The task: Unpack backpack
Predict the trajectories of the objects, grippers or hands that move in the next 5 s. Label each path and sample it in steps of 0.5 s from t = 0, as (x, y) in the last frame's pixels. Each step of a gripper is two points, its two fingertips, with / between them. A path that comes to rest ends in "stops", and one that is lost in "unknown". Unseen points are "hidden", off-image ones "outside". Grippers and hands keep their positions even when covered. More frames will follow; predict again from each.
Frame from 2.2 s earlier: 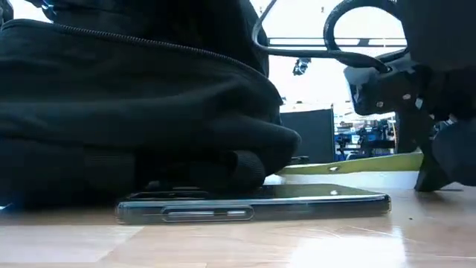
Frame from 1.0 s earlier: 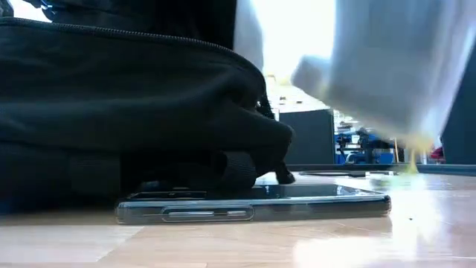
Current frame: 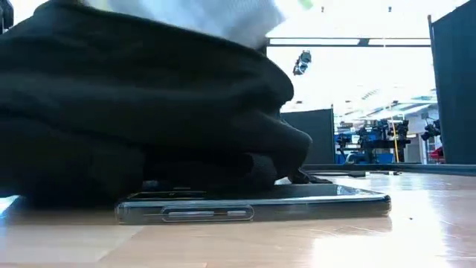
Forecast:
black backpack: (143, 106) (158, 106) (155, 106) (155, 106) (149, 106) (141, 106) (134, 103) stops
white mesh pouch with yellow-green trim: (197, 19) (178, 37) (171, 40) (171, 45) (153, 52) (130, 60) (156, 71) (159, 71) (160, 65) stops
right gripper: outside outside (234, 26)/(242, 22) outside outside (167, 95)/(177, 95) (177, 110)/(186, 110) (177, 107)/(186, 107) (178, 71)/(195, 78) (219, 26)/(225, 23) (258, 103)/(262, 101)

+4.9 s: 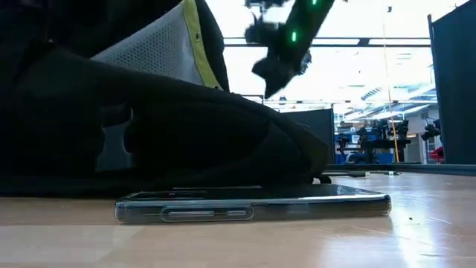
black backpack: (134, 104) (131, 104) (140, 108) (141, 108) (143, 107) (145, 106) (147, 106) (150, 106) stops
white mesh pouch with yellow-green trim: (160, 65) (152, 67) (138, 63) (138, 61) (139, 58) (142, 59) (146, 62) (152, 67) (156, 71) stops
smartphone in clear case: (253, 205) (253, 205) (239, 213) stops
right gripper: (265, 99)/(269, 97) (229, 119)/(235, 119) (205, 97)/(210, 98) (185, 65)/(191, 66) (182, 41)/(187, 43) (182, 41)/(187, 43) (204, 50)/(208, 51) (239, 65)/(243, 65) (272, 80)/(277, 82) (278, 56)/(283, 60) (308, 59)/(312, 63)

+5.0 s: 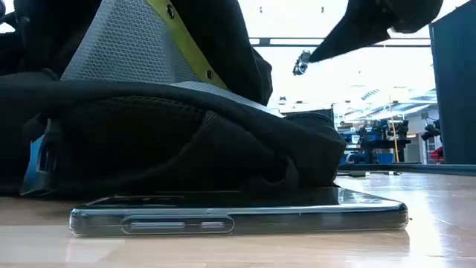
black backpack: (152, 106) (149, 106) (149, 105) (149, 105) (149, 104) (164, 108) (182, 112) (183, 109) (177, 112) stops
white mesh pouch with yellow-green trim: (156, 71) (153, 73) (153, 74) (155, 76) (156, 78) (171, 75) (190, 71) (187, 74) stops
smartphone in clear case: (239, 213) (239, 213) (239, 213) (239, 213) (239, 213) (204, 222) (160, 233) stops
right gripper: (308, 59)/(312, 63) (265, 117)/(272, 121) (246, 120)/(254, 124) (233, 109)/(240, 113) (220, 99)/(227, 102) outside outside outside outside outside outside

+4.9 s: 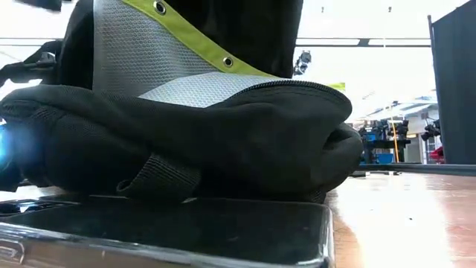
black backpack: (177, 112) (168, 99) (158, 86) (160, 79) (173, 82) (165, 83) (157, 83) (152, 86) (152, 92) (151, 99) (149, 103)
white mesh pouch with yellow-green trim: (187, 76) hidden hidden hidden hidden hidden hidden (245, 62) (243, 85) (242, 105) (242, 108)

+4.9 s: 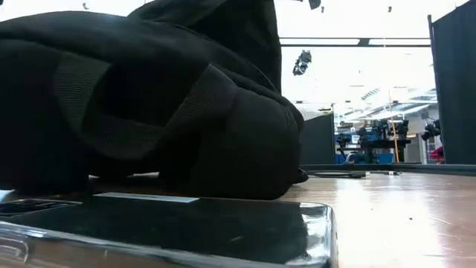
black backpack: (149, 103) (149, 103) (149, 106) (150, 106) (152, 106) (168, 110) (191, 113) (210, 116) (209, 121) stops
white mesh pouch with yellow-green trim: (242, 108) (242, 108) (242, 110) (244, 112) (248, 114) (257, 115) (246, 115) (238, 115) hidden hidden hidden
right gripper: outside outside (156, 41)/(164, 37) (164, 45)/(172, 41) (176, 60)/(185, 55) (205, 115)/(213, 115) outside outside outside (356, 173)/(361, 171) (351, 176)/(358, 175)

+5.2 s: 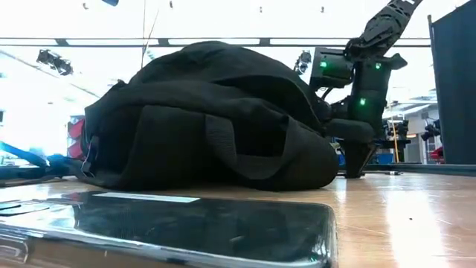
black charging cable: (346, 173) (334, 110) (305, 37) (278, 25) (270, 17) (263, 9) (244, 16) (228, 24) (230, 23) (232, 23) (236, 22)
left gripper: outside outside outside outside outside (225, 9)/(222, 5) (236, 15)/(231, 3) (246, 22)/(239, 2) (241, 25)/(237, 11) (236, 29)/(234, 20) (235, 33)/(235, 27)
right gripper: (349, 177)/(356, 177) (318, 102)/(323, 102) (300, 28)/(306, 31) outside outside outside outside outside outside outside outside

